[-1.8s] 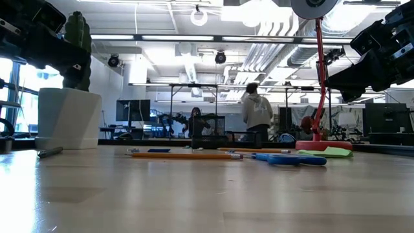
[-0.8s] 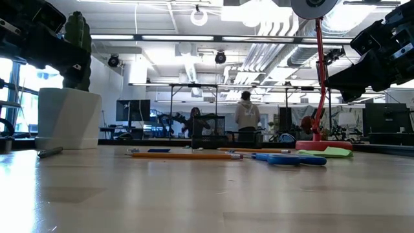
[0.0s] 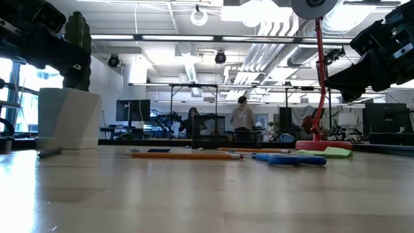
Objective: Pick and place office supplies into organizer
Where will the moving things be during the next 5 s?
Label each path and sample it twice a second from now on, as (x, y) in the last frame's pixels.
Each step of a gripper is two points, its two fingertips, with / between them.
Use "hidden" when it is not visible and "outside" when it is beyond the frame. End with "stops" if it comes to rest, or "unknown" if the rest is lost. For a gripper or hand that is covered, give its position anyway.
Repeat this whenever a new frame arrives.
robot's right gripper: (327, 83)/(324, 85) (327, 83)/(324, 86) (327, 83)/(324, 85) (327, 83)/(324, 85) (327, 83)/(324, 85) (327, 83)/(324, 85) (327, 83)/(324, 85) (328, 60)/(325, 63) (328, 56)/(325, 58) stops

